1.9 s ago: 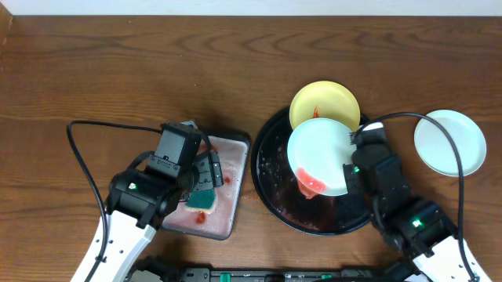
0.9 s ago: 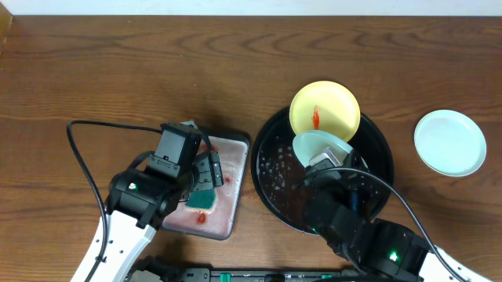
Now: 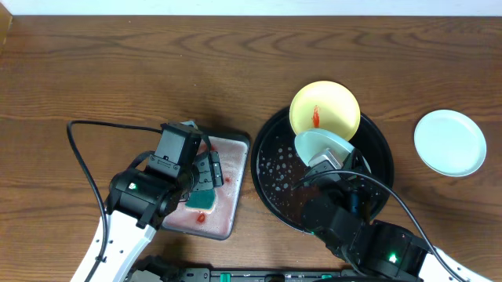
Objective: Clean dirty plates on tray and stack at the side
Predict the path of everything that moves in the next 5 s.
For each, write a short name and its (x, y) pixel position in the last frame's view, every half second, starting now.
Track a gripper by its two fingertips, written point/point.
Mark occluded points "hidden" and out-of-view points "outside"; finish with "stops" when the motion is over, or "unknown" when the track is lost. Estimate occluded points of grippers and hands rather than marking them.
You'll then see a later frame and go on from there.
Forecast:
pale green plate: (333, 157) (334, 156) (333, 152) (325, 149) (323, 149) (328, 146) (334, 144) (378, 139) (441, 139) (450, 144) (452, 142)
robot's right gripper: (356, 152)/(356, 152) (352, 147)/(352, 147) (345, 142)/(345, 142) (339, 141)/(339, 141) (338, 141)/(338, 141) (338, 141)/(338, 141) (351, 144)/(351, 144) (425, 138)/(425, 138) (471, 166)/(471, 166) (477, 167)/(482, 177) (377, 124)/(391, 129)

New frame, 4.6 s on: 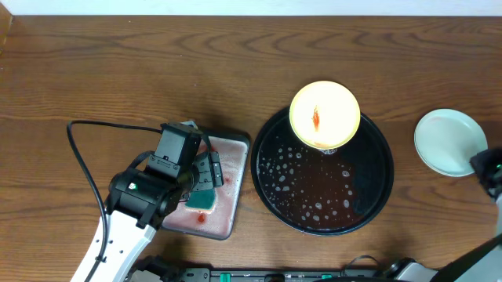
yellow plate: (325, 114) (325, 114) (325, 114) (327, 123) (325, 159) (323, 170) stops
robot's left gripper: (183, 169)/(217, 165) (183, 169)/(217, 165) (183, 169)/(217, 165) (183, 169)/(217, 165) (183, 169)/(217, 165) (183, 169)/(217, 165) (175, 174)/(207, 166) (209, 179)/(211, 179) (197, 183)/(218, 180) (207, 198)/(213, 196) (202, 196)/(220, 191)
robot's right gripper: (482, 155)/(488, 165) (361, 128)/(378, 130) (354, 112)/(367, 112) (357, 121)/(357, 121) (365, 161)/(365, 161) (351, 171)/(362, 172) (348, 154)/(360, 153) (348, 158)/(357, 157) stops

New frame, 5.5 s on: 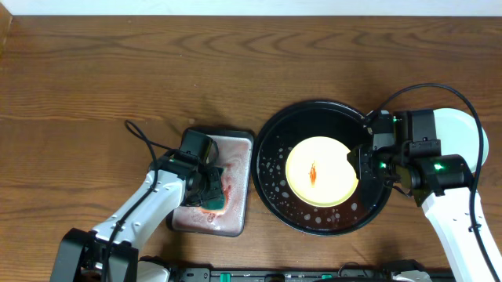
green and yellow sponge: (213, 190) (216, 192) (251, 170) (286, 157) (313, 175) (300, 168) (312, 161) (301, 160) (296, 157) (320, 163) (316, 172)
robot's left gripper: (206, 193)/(216, 191) (206, 192)/(208, 192) (239, 161)/(241, 161) (293, 156)/(295, 157) (315, 179)/(317, 179) (286, 170)/(288, 170) (323, 169)/(325, 169) (312, 172)/(314, 172) (284, 160)/(286, 160) (326, 165)/(328, 164) (321, 183)/(323, 183)
robot's right gripper: (349, 157)/(356, 156) (348, 156)/(356, 156) (357, 169)/(364, 170) (352, 172)/(352, 172) (352, 172)/(352, 172) stops

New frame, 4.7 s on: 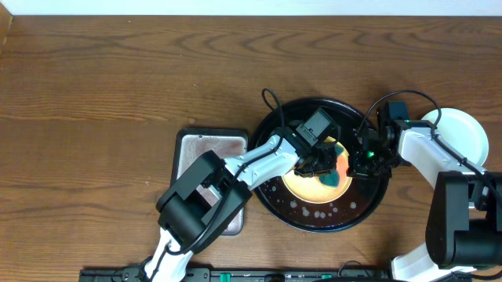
yellow plate: (316, 168) (316, 169) (316, 169) (315, 169) (315, 167) (315, 165) (318, 164) (319, 163) (314, 161) (314, 159) (316, 157)
green and yellow sponge: (330, 165) (307, 177) (304, 166) (300, 156) (281, 155) (262, 153) (233, 165) (212, 177) (213, 180) stops
robot's left gripper: (330, 170)/(332, 170) (303, 181)/(305, 181) (280, 160)/(282, 160) (295, 155)/(297, 155) (277, 154)/(279, 154) (263, 148)/(266, 148) (212, 168)/(214, 168) (196, 175)/(219, 171) (179, 182)/(214, 176) stops
robot's right gripper: (349, 173)/(349, 173) (349, 173)/(349, 173) (347, 173)/(347, 173) (348, 173)/(348, 173) (346, 173)/(346, 173) (346, 171)/(346, 171) (351, 157)/(351, 157) (358, 153)/(358, 153) (348, 153)/(348, 153) (343, 154)/(343, 154) (347, 152)/(347, 152)

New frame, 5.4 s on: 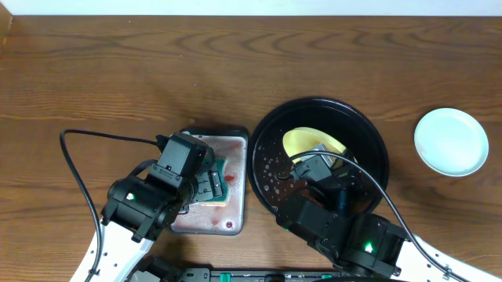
yellow plate: (318, 156) (318, 156) (315, 152) (312, 145) (327, 143) (403, 127) (443, 141) (451, 142) stops
robot's right gripper: (347, 152)/(347, 152) (347, 152)/(347, 152) (347, 151)/(347, 151) (338, 142)/(338, 142) (355, 142)/(355, 142) (439, 139)/(439, 139) (479, 162)/(482, 166) (432, 105)/(444, 113) (324, 175)/(352, 148) (338, 184)/(375, 153) (354, 171)/(398, 153)

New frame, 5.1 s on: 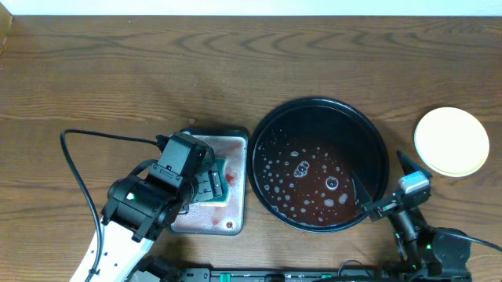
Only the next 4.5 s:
robot's left gripper: (179, 182)/(215, 176) (179, 182)/(215, 176) (179, 182)/(215, 176) (148, 152)/(184, 141) (110, 161)/(143, 148) (125, 162)/(155, 151) stops
robot's right gripper: (353, 171)/(396, 153) (349, 169)/(391, 152) (346, 172)/(386, 156) stops

